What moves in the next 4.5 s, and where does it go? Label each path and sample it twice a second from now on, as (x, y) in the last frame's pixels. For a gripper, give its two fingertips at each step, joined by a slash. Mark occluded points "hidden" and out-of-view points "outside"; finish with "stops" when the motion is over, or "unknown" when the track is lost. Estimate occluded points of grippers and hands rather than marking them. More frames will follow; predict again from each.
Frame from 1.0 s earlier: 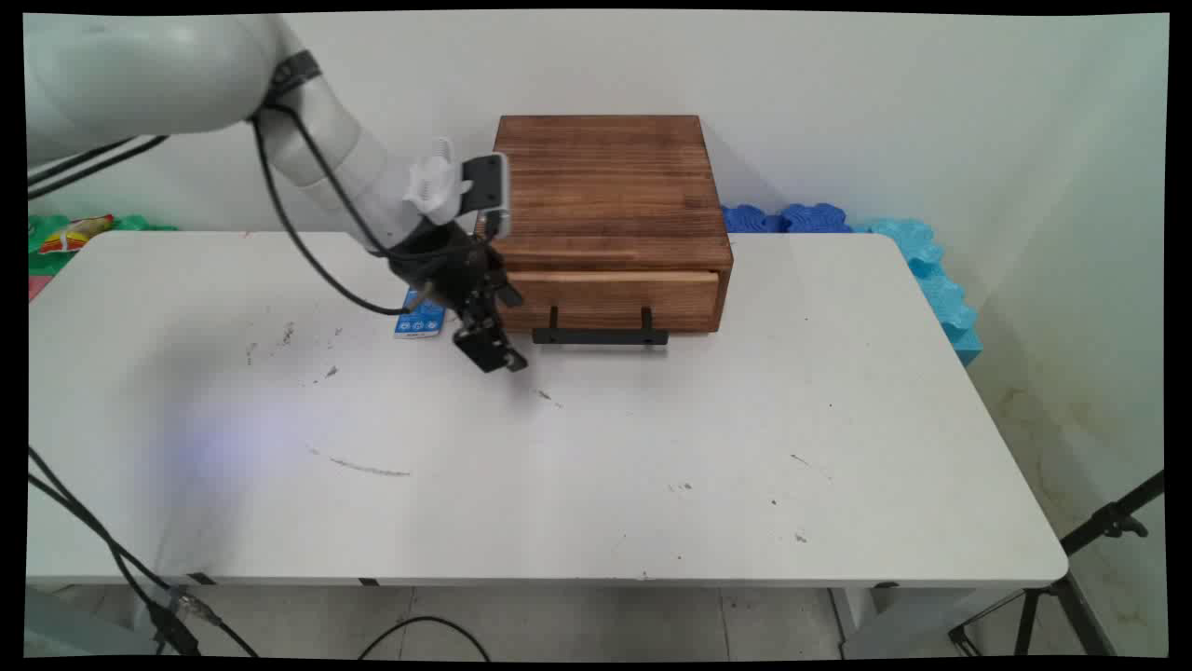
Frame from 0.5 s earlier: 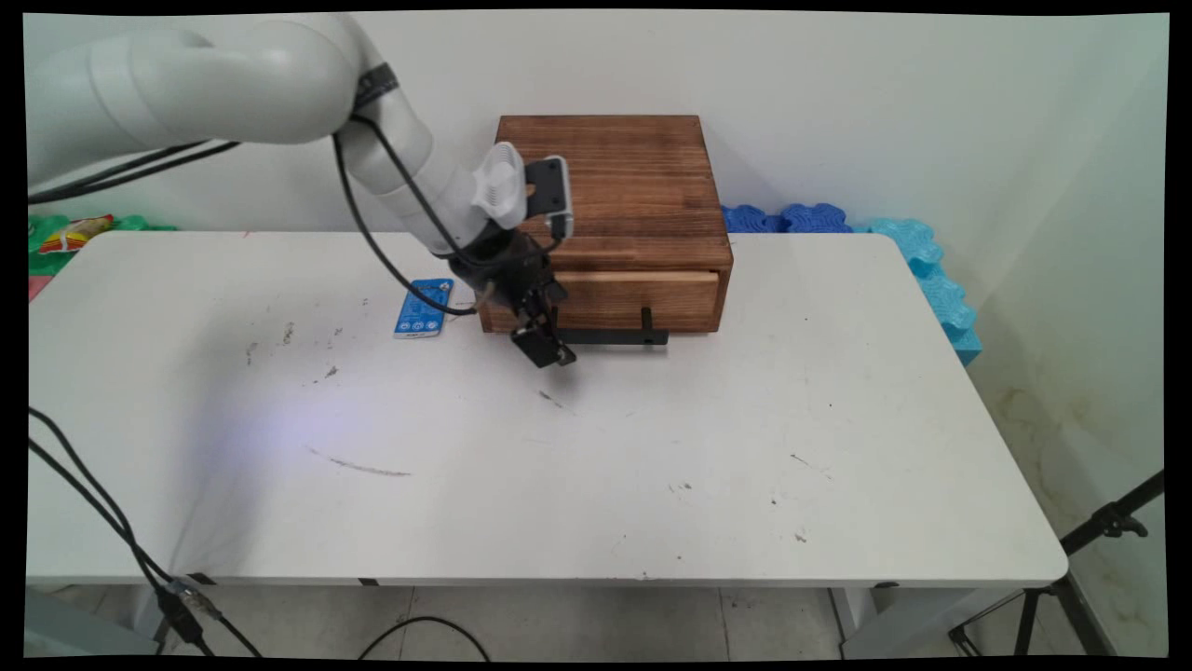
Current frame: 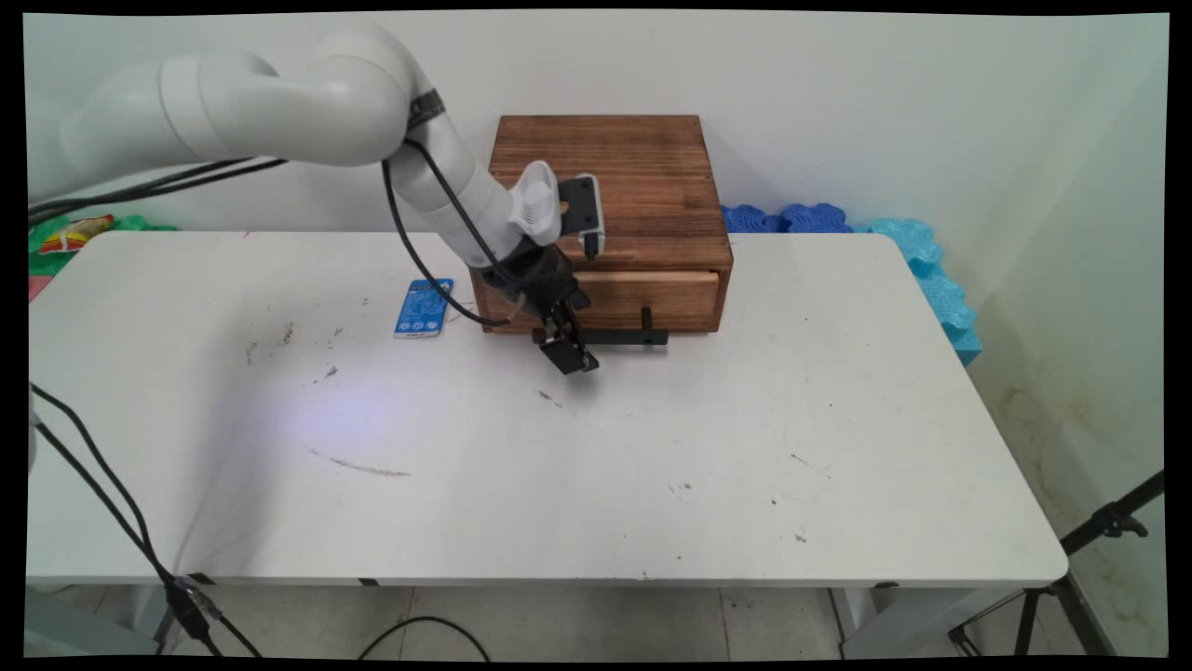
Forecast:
wooden drawer with black handle: (602, 261) (602, 261) (602, 261) (602, 261) (602, 273) (602, 287) (603, 305) (603, 322) (604, 341) (605, 360)
blue rectangular packet: hidden hidden hidden hidden hidden (626, 285) (626, 301) (627, 320) (628, 341) (629, 363)
black and orange snack packet: hidden hidden hidden hidden hidden hidden (637, 261) (638, 272) (639, 288) (640, 304)
black robot gripper: (592, 367)/(585, 304) (601, 378)/(594, 314) (603, 386)/(597, 323) (605, 395)/(600, 331) (608, 409)/(601, 345) (610, 430)/(603, 363) (612, 457)/(605, 387) (615, 486)/(607, 413) (618, 517)/(608, 439) (619, 548)/(610, 466)

